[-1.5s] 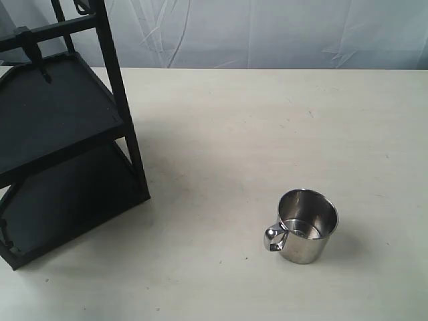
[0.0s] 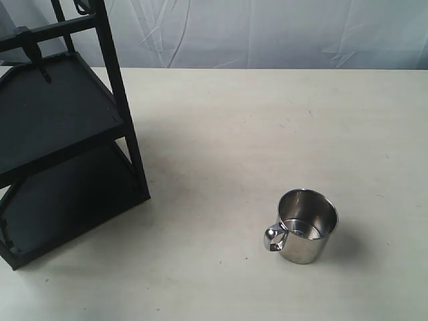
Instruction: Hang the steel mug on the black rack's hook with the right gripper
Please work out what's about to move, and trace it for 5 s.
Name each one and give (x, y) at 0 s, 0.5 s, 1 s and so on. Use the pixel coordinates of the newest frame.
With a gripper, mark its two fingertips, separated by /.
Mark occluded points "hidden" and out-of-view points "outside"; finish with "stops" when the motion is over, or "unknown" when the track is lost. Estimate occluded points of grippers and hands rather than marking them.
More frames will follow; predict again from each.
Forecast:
steel mug: (304, 227) (304, 227) (304, 227) (304, 227) (297, 227) (241, 182) (152, 119) (123, 135) (179, 136) (207, 26) (176, 17)
robot's right gripper: outside (320, 177)/(347, 180) (301, 209)/(329, 201) (311, 210)/(340, 202) (304, 224)/(332, 215) (226, 185)/(227, 185) (182, 101)/(183, 102) (144, 145)/(145, 146) (219, 153)/(220, 153) (224, 40)/(226, 41) (198, 25)/(199, 26)

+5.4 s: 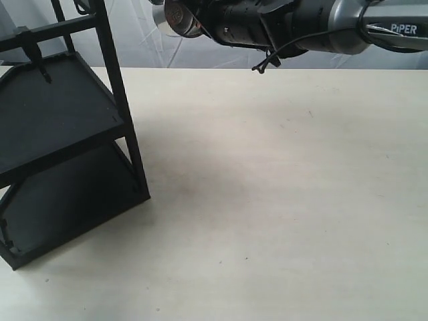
steel mug: (177, 14) (203, 60) (145, 89) (96, 109) (75, 111) (70, 125) stops
robot's right gripper: (200, 26)/(201, 26) (227, 71)/(228, 71) (182, 139)/(184, 140) (127, 131)/(128, 133) (102, 146)/(104, 148) (98, 155)/(99, 158) (96, 153)/(100, 160) (98, 132)/(118, 167) (198, 104)/(200, 106) outside outside

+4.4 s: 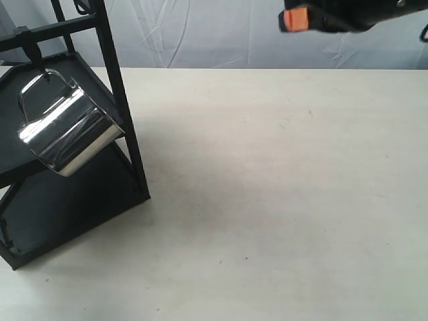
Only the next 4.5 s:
robot's right gripper: (282, 18)/(282, 18) outside outside outside outside outside stops

